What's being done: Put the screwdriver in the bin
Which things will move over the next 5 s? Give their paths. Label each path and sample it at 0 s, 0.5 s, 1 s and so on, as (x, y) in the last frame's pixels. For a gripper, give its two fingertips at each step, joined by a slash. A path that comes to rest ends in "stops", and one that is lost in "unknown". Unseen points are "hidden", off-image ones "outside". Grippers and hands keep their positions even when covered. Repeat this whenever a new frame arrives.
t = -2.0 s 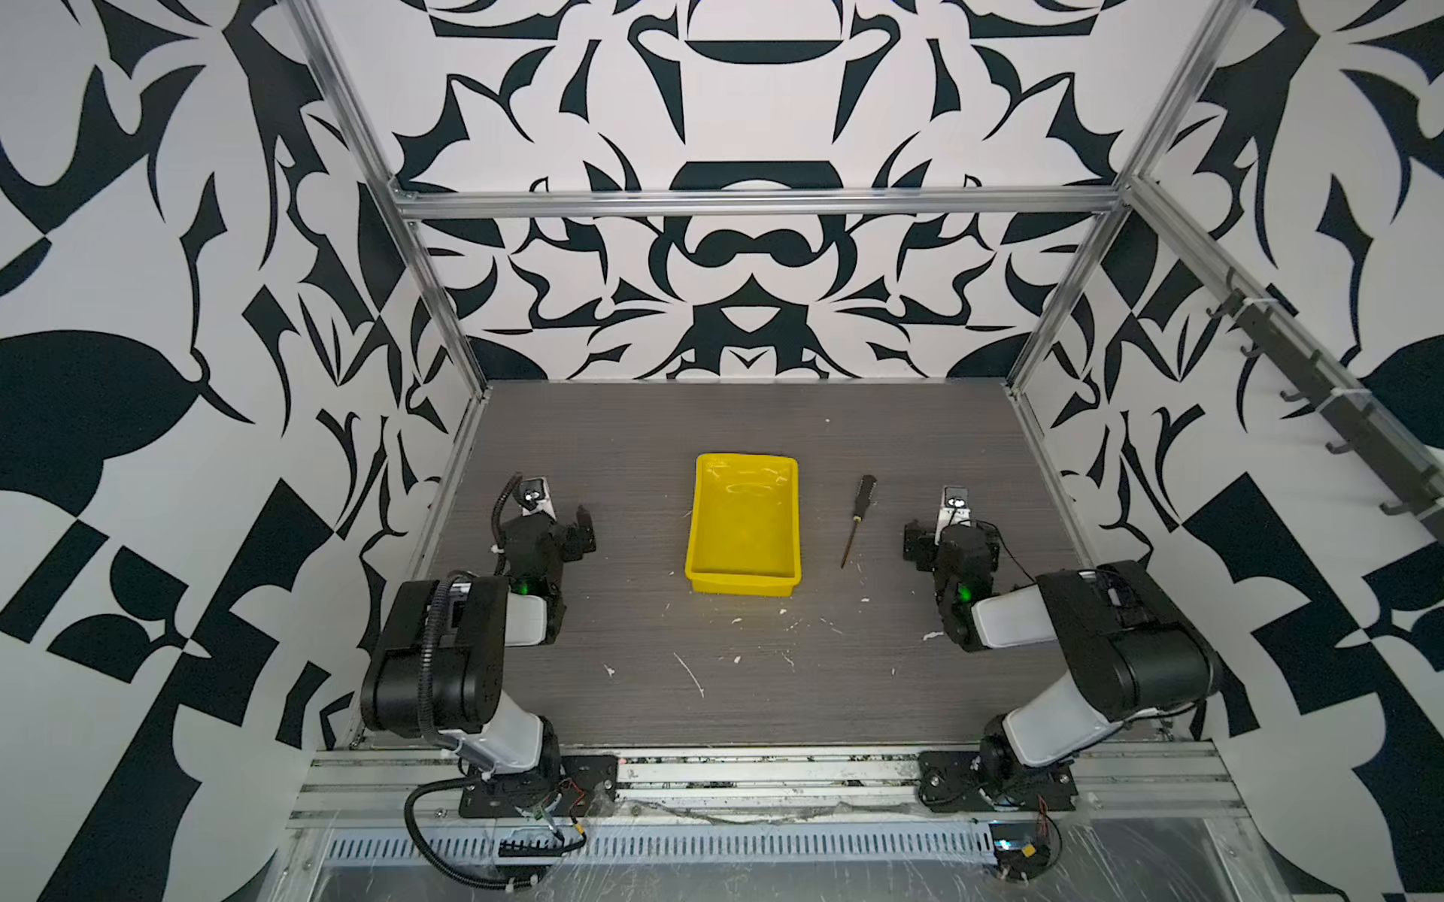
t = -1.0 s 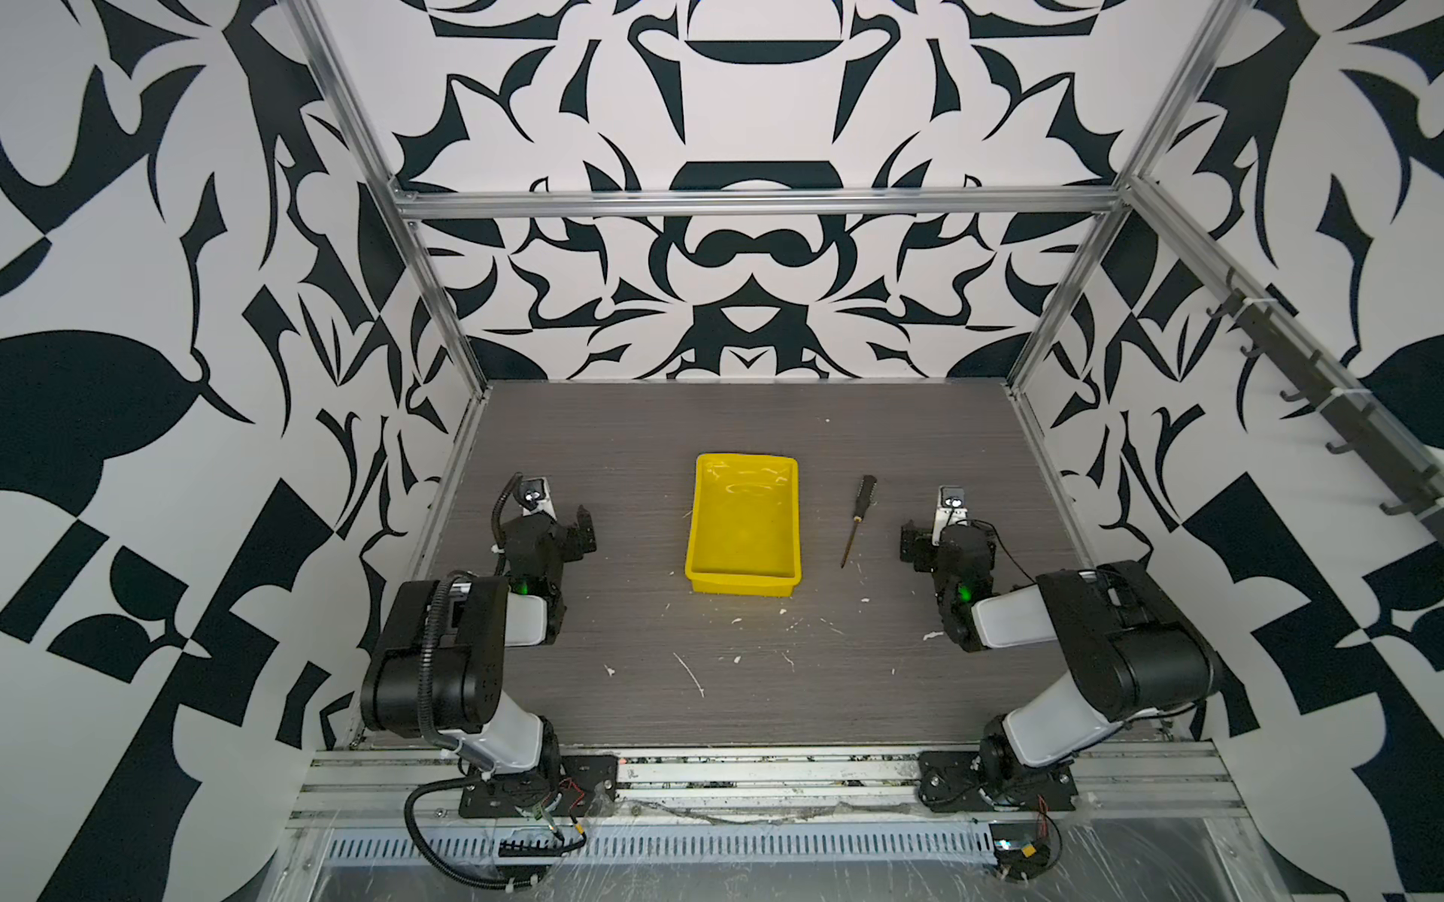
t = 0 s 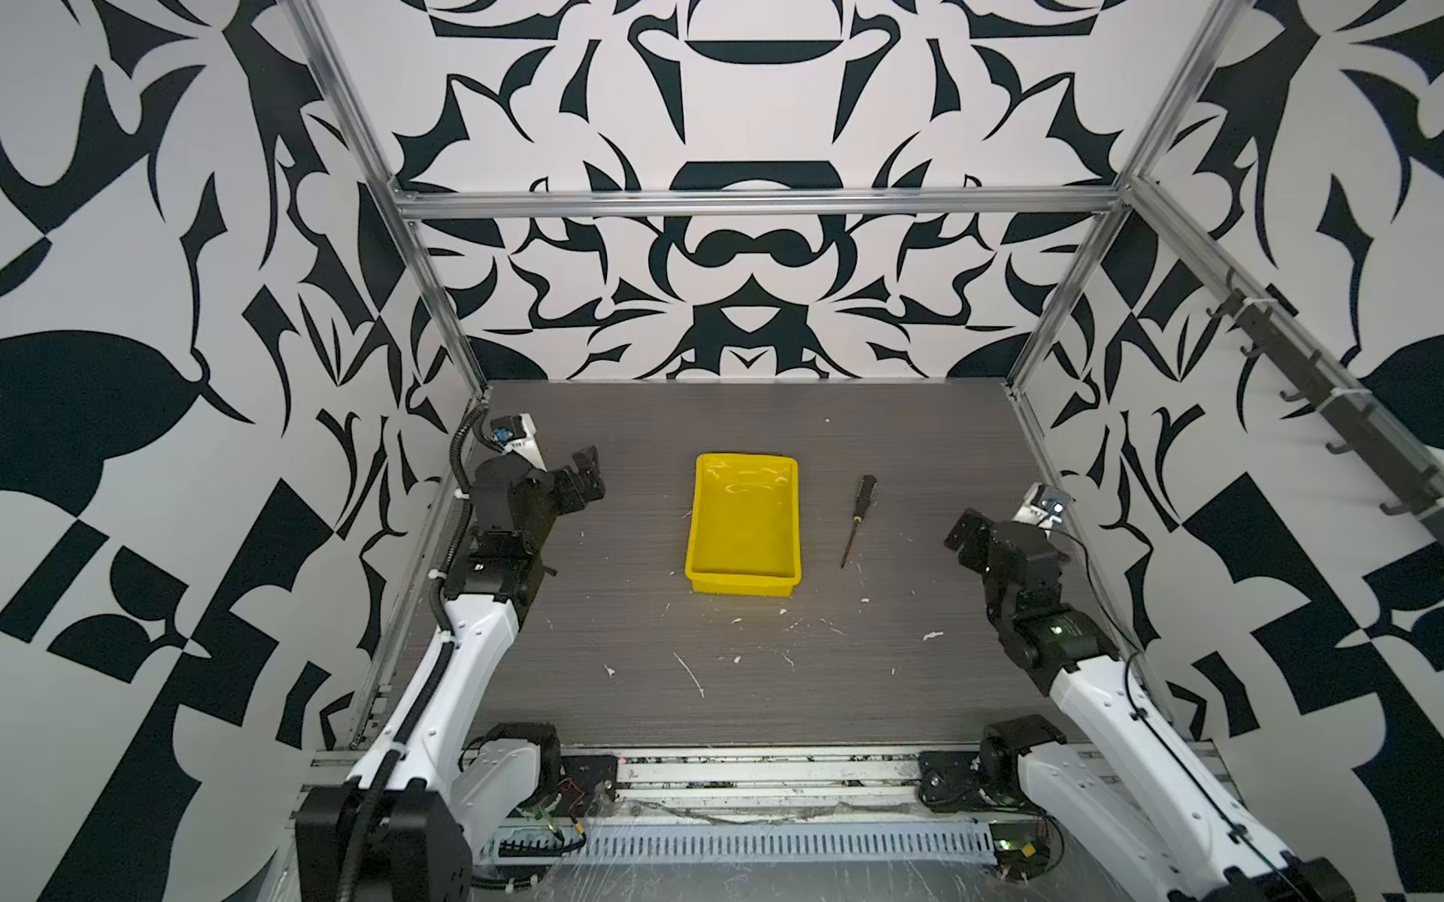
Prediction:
black-handled screwdriver: (857, 519) (857, 519) (857, 519) (857, 519) (857, 519) (856, 518) (850, 516) (853, 516) (862, 521) (858, 528) (822, 526)
robot's left gripper: (534, 464)/(591, 449) (525, 569)/(576, 536) (514, 587)/(563, 547) (513, 604)/(556, 559) stops
robot's right gripper: (968, 510)/(1030, 540) (952, 564)/(1011, 592) (965, 569)/(1022, 606) (922, 543)/(956, 570) (843, 509)/(870, 524) (838, 505)/(862, 513) (849, 510)/(871, 517) (852, 510)/(870, 517) (861, 512)/(871, 515) (869, 532)/(878, 533) (809, 509)/(817, 510)

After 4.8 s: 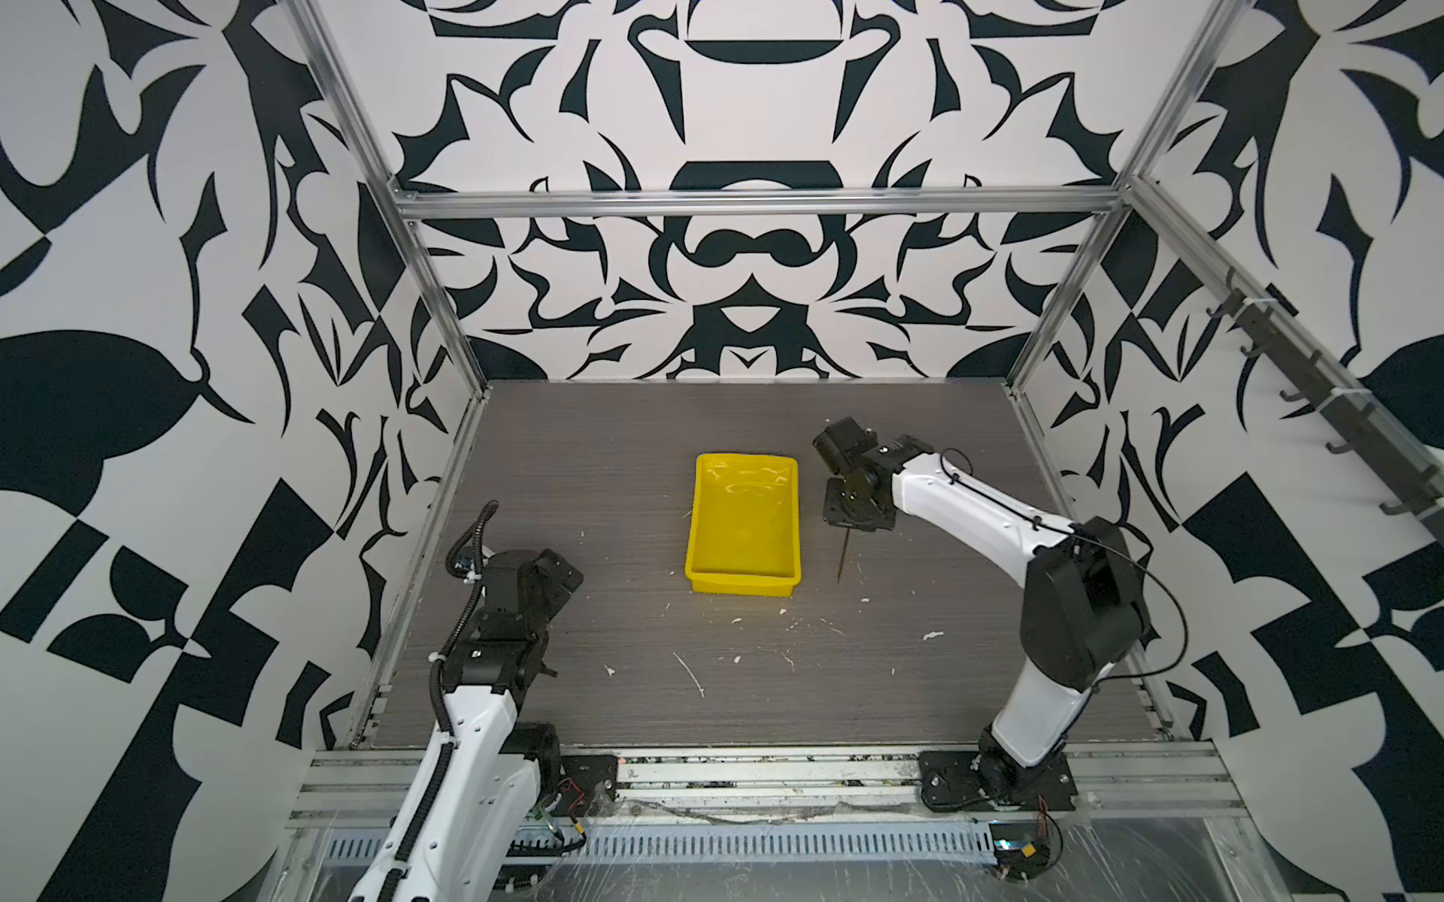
black-handled screwdriver: (848, 530) (792, 523) (754, 507) (754, 510) (758, 530) stops
robot's left gripper: (518, 603)/(559, 558) (534, 596)/(576, 555) (547, 589)/(587, 553) stops
robot's right gripper: (847, 518)/(855, 519) (778, 504)/(786, 506) (752, 496)/(760, 498) (751, 500)/(760, 502) (752, 490)/(767, 494) (824, 472)/(840, 478) (915, 520)/(952, 519) (899, 546)/(957, 531) (894, 527)/(953, 519) (904, 525)/(962, 522) (918, 516)/(977, 520)

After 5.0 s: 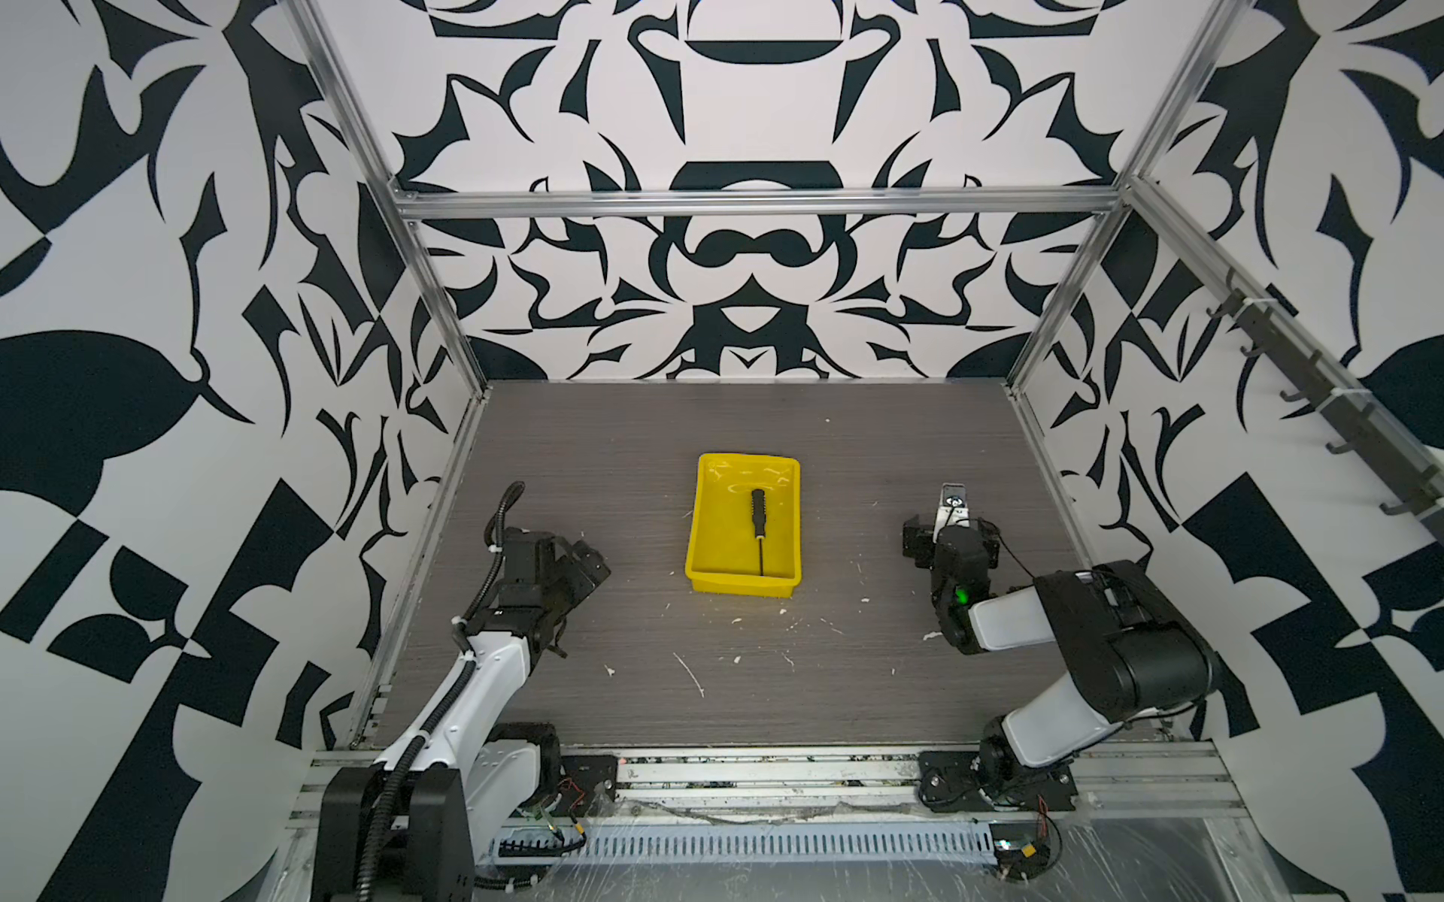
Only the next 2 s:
robot's left gripper: (556, 593)/(596, 555) (476, 534)/(532, 503) (503, 530)/(561, 516) (569, 501)/(622, 511) (525, 528)/(580, 520)

